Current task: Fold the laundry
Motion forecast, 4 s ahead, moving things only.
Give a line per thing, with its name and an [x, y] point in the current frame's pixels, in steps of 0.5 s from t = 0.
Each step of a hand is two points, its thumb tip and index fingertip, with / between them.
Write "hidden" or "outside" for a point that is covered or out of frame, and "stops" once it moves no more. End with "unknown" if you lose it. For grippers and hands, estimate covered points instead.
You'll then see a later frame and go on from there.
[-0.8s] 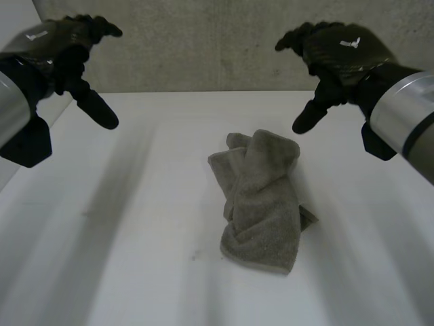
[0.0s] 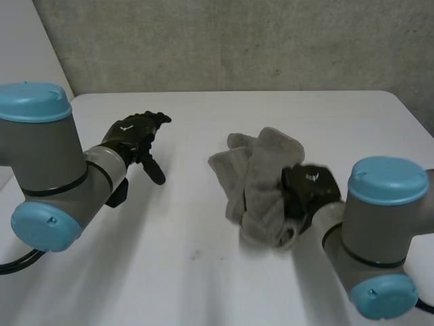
gray towel: [261, 185] [253, 186] [246, 189] [236, 200] [224, 208] [217, 211] [218, 212] [211, 184] [203, 155]
left robot hand: [161, 181]/[170, 120] [214, 216]/[213, 166] [226, 212]/[221, 181] [183, 187]/[186, 169] [156, 190]/[167, 161] [145, 200]/[162, 152] [146, 213]/[159, 182] [119, 174]/[130, 153] [90, 138]/[104, 115]
right robot hand: [290, 219]/[284, 202] [269, 175]/[258, 151] [269, 153]/[257, 124] [280, 169]/[271, 148] [292, 194]/[285, 167] [319, 221]/[313, 169] [307, 227]/[304, 198] [336, 177]/[330, 161] [366, 132]/[354, 116]

